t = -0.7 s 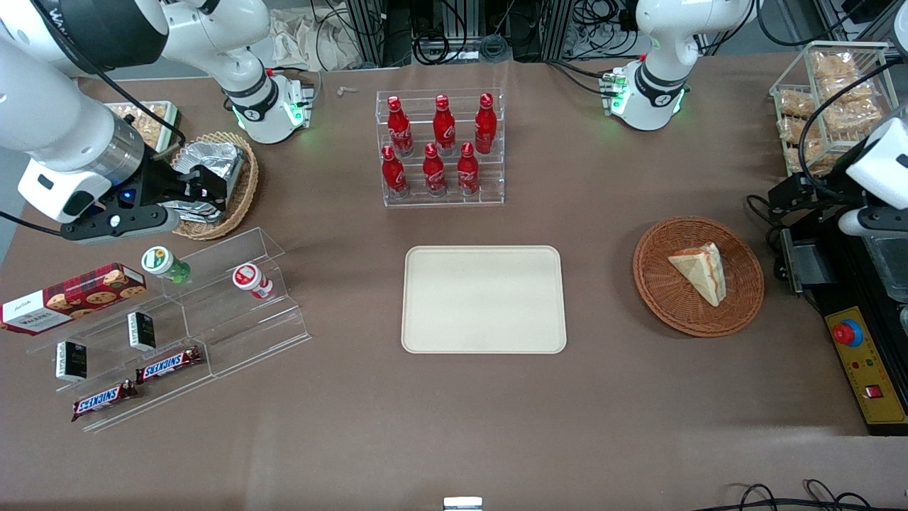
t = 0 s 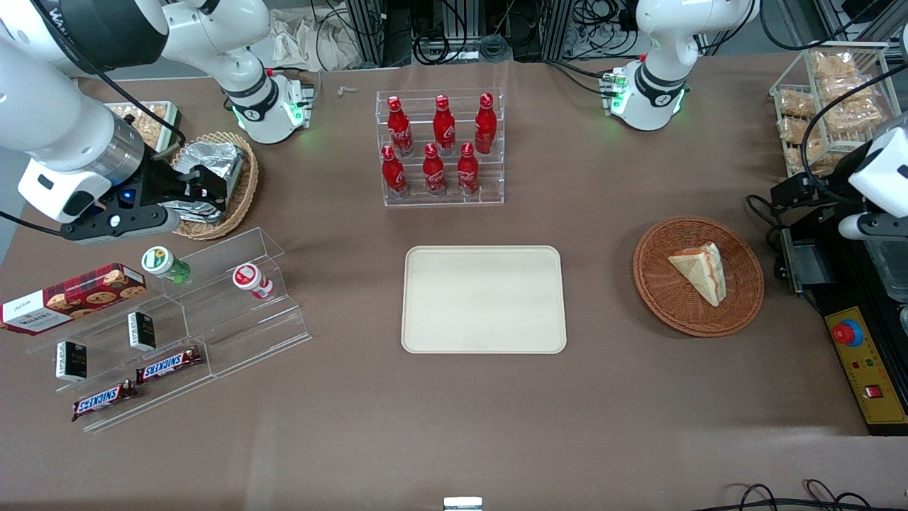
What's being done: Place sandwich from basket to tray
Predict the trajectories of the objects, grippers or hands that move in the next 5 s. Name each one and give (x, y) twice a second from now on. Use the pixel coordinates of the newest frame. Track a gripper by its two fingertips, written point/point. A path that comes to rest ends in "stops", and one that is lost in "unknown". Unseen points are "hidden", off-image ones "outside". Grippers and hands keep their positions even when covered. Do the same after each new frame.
triangular sandwich: (701, 271) (701, 271) (701, 271) (701, 272) (701, 273) (709, 268) (722, 253) (653, 257) (585, 267) (547, 290) (542, 303)
gripper: (772, 211)/(829, 213) (738, 234)/(780, 218) (713, 257)/(745, 235) (698, 273)/(726, 252) (687, 274)/(714, 254) (700, 272)/(712, 262) (734, 246)/(741, 240) (689, 227)/(699, 223) (573, 248)/(582, 247) (545, 274)/(554, 275) (540, 292)/(548, 292)

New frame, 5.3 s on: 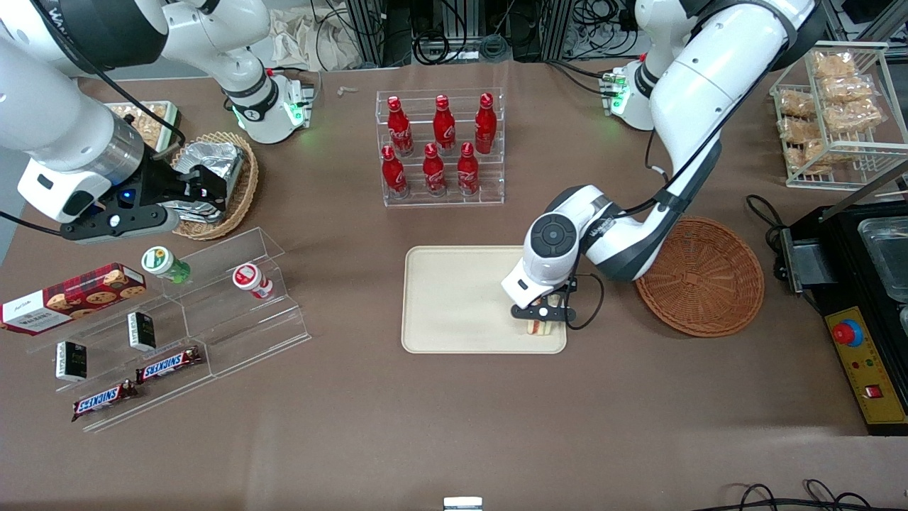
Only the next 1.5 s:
gripper: (538, 293)/(547, 294) (525, 297)/(555, 299) (537, 312)/(580, 310) (597, 287)/(646, 280)

